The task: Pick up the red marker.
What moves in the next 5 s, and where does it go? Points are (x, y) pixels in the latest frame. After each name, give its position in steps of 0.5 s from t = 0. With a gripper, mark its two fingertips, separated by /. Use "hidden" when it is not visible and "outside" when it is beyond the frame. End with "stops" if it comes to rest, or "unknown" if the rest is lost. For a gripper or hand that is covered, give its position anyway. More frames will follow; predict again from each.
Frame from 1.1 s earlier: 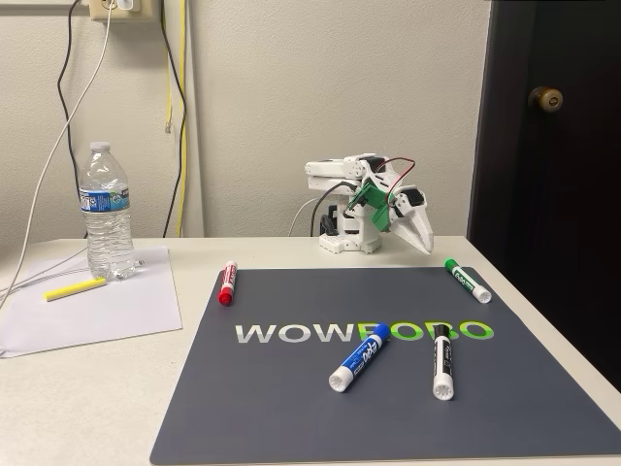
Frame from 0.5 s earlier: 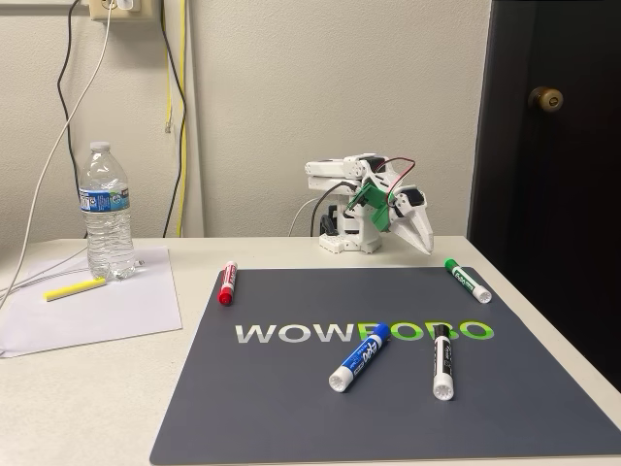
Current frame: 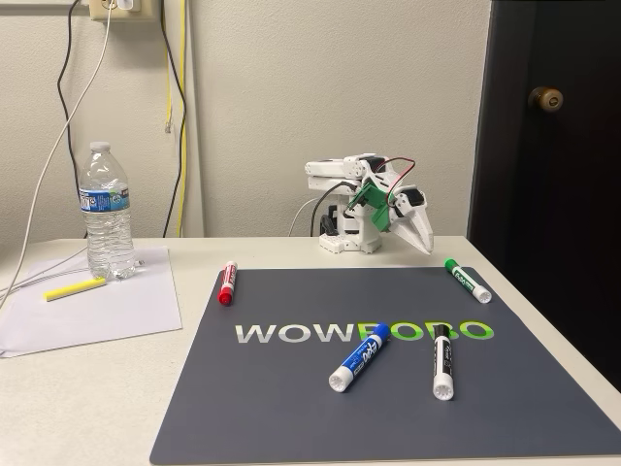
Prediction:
white robot gripper: (428, 254)/(431, 251) (434, 232)/(437, 229) (373, 192)/(374, 189) (281, 214)/(284, 214) (237, 245)/(259, 248) (203, 275)/(242, 277) (210, 290)/(249, 290) (209, 292)/(232, 294) (209, 292)/(221, 294) (207, 291)/(223, 294) (205, 290)/(233, 294)

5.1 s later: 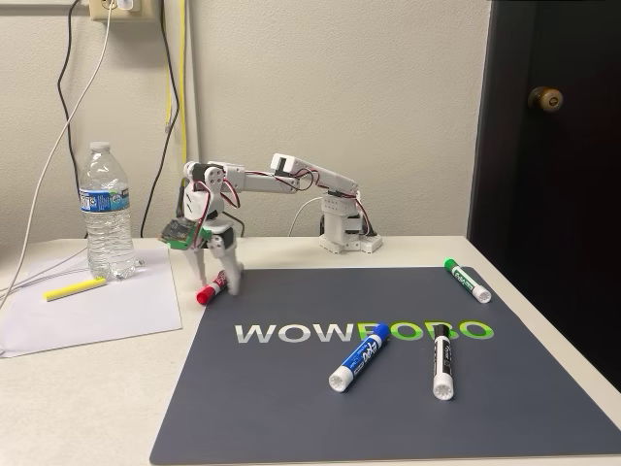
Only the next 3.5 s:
red marker: (219, 282) (220, 282) (219, 282) (218, 282) (233, 265) (273, 225) (314, 185) (389, 131)
white robot gripper: (205, 289)/(235, 294) (207, 278)/(253, 272) (209, 282)/(241, 282) (210, 282)/(229, 285) (229, 268)/(242, 271) (272, 233)/(283, 235) (315, 197)/(324, 199) (392, 142)/(398, 133)

